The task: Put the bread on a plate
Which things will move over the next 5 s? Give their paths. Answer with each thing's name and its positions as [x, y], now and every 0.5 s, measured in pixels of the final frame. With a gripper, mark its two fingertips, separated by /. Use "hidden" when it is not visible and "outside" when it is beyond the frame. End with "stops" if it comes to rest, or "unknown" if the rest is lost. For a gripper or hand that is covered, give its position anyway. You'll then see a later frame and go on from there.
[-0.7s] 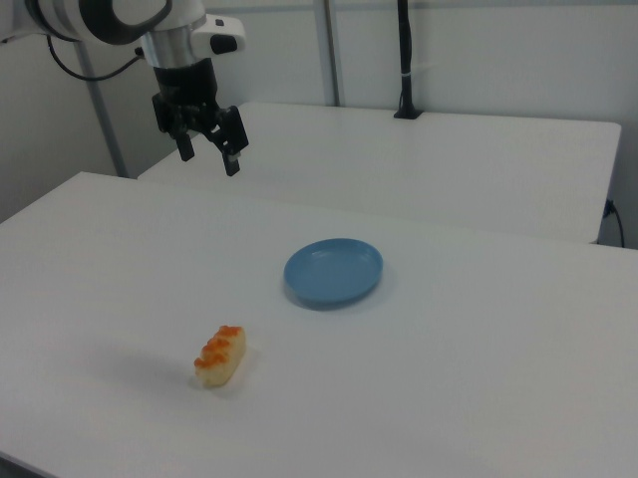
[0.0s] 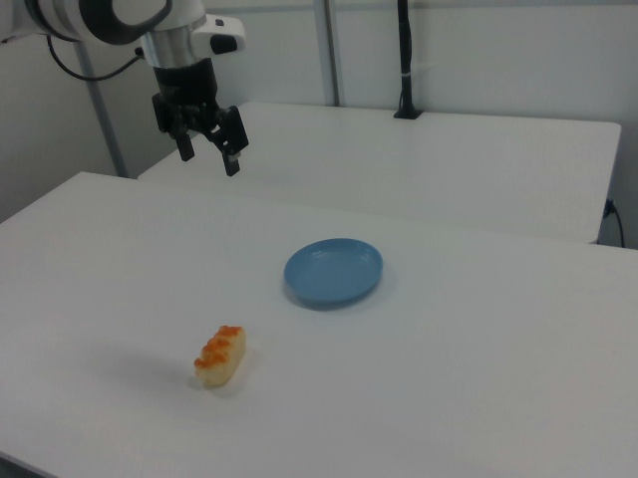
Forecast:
bread: [220, 356] [220, 356] [220, 356] [220, 356] [220, 356] [220, 356] [231, 332] [244, 306] [277, 285] [315, 266] [328, 254]
blue plate: [333, 271] [333, 271] [333, 271] [333, 271] [333, 271] [333, 271] [333, 271] [333, 271] [338, 268] [344, 265] [347, 263]
gripper: [233, 173]/[193, 160] [233, 187]/[191, 174] [239, 236]/[191, 228] [230, 280]/[183, 277] [225, 318]/[178, 316] [237, 346]/[191, 345] [238, 364]/[209, 363] [252, 325]/[229, 324] [307, 279]/[286, 276] [331, 275]/[316, 270] [343, 268]/[328, 262]

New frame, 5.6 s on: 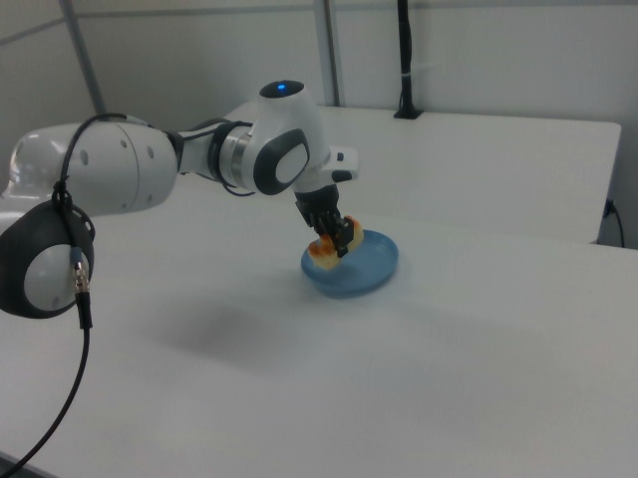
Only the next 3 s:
bread: [336, 242] [340, 245] [344, 248] stops
gripper: [346, 256]/[332, 248] [352, 256]/[340, 245] [358, 257]/[333, 237] [348, 225]/[318, 208] [292, 170]/[247, 161] [236, 159]/[188, 149] [231, 166]/[190, 153]

